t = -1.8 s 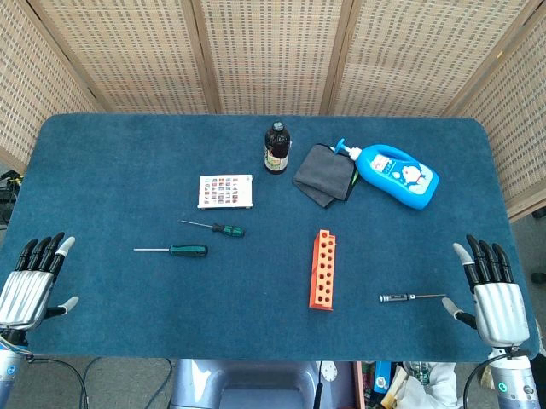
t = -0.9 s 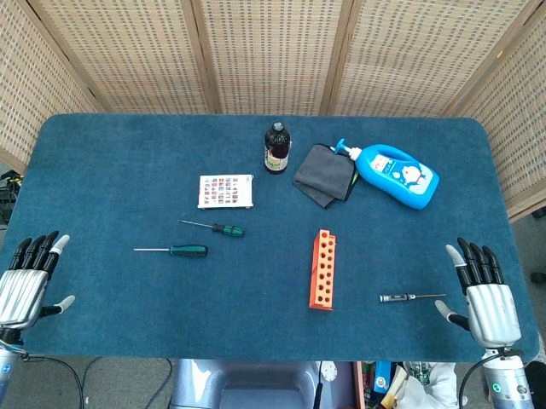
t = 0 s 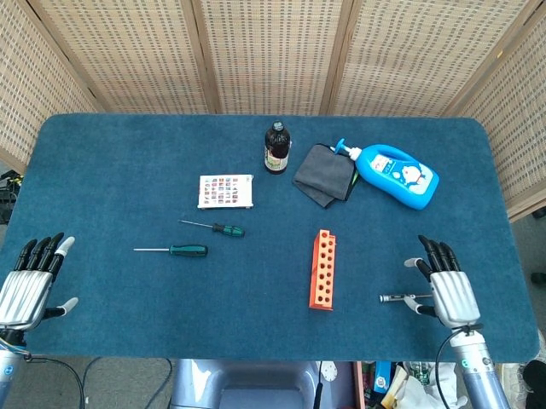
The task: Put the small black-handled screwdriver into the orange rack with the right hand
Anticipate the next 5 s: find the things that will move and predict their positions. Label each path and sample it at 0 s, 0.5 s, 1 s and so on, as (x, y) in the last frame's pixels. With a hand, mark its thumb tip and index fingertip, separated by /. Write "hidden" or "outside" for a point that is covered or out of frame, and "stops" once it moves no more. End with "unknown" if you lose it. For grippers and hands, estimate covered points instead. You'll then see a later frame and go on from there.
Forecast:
small black-handled screwdriver: (410, 297) (410, 297) (410, 297) (410, 297) (410, 297) (410, 297) (410, 297) (409, 296) (409, 297) (406, 287) (400, 266)
right robot hand: (404, 298)/(405, 264) (390, 304)/(389, 279) (388, 305)/(387, 283) (387, 305)/(387, 287) (387, 306)/(388, 289) (389, 305)/(390, 289) (390, 302)/(391, 290) (389, 301)/(390, 291) (388, 301)/(389, 293) (388, 292)/(388, 282) (392, 268)/(395, 257)

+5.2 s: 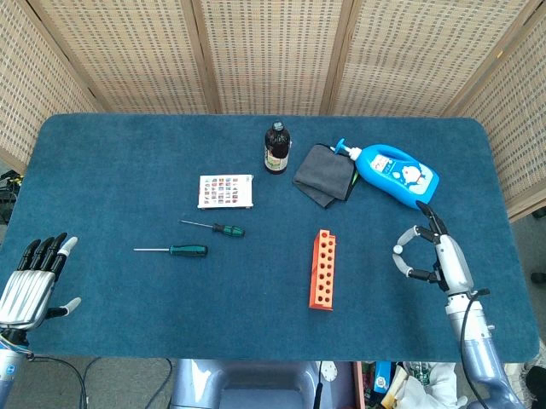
small black-handled screwdriver: (398, 255) (388, 251) (377, 241) (372, 241) (357, 249) (340, 255) (331, 258) (329, 255) (331, 252) (334, 249) (334, 249)
left robot hand: (80, 298)/(76, 238) (79, 298)/(75, 237) (79, 298)/(74, 237) (78, 297)/(72, 236) (73, 292)/(64, 230) (73, 290)/(64, 227) (73, 290)/(63, 227) (74, 291)/(65, 228) (75, 291)/(67, 229) stops
right robot hand: (395, 255)/(399, 245) (390, 251)/(396, 240) (381, 240)/(387, 230) (379, 240)/(385, 230) (364, 249)/(370, 238) (345, 254)/(351, 244) (335, 258)/(340, 247) (334, 253)/(339, 243) (335, 251)/(340, 240) (339, 248)/(344, 237) (340, 247)/(345, 237)

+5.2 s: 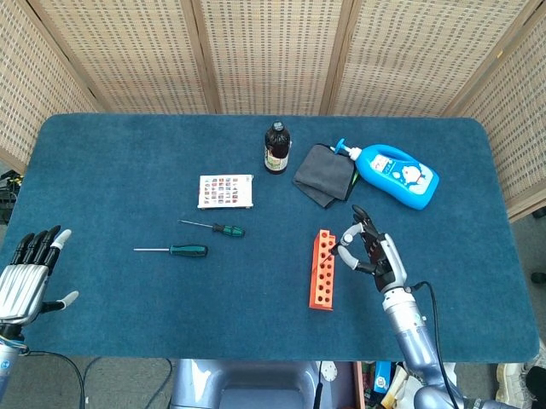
small black-handled screwdriver: (334, 250) (334, 255) (331, 259) (332, 258) (334, 257) (332, 261) (329, 264) stops
right robot hand: (340, 247)/(345, 237) (341, 253)/(345, 243) (338, 259)/(342, 249) (339, 257)/(343, 248) (341, 256)/(345, 246) (338, 260)/(342, 250) (334, 263)/(339, 253) stops

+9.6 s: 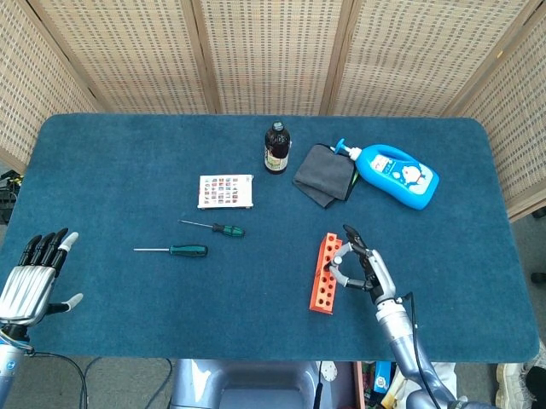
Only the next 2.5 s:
right robot hand: (331, 267)/(335, 256) (328, 269)/(333, 260) (327, 270)/(331, 261) (329, 272)/(332, 252) (353, 269)/(357, 233) (383, 263)/(391, 226)

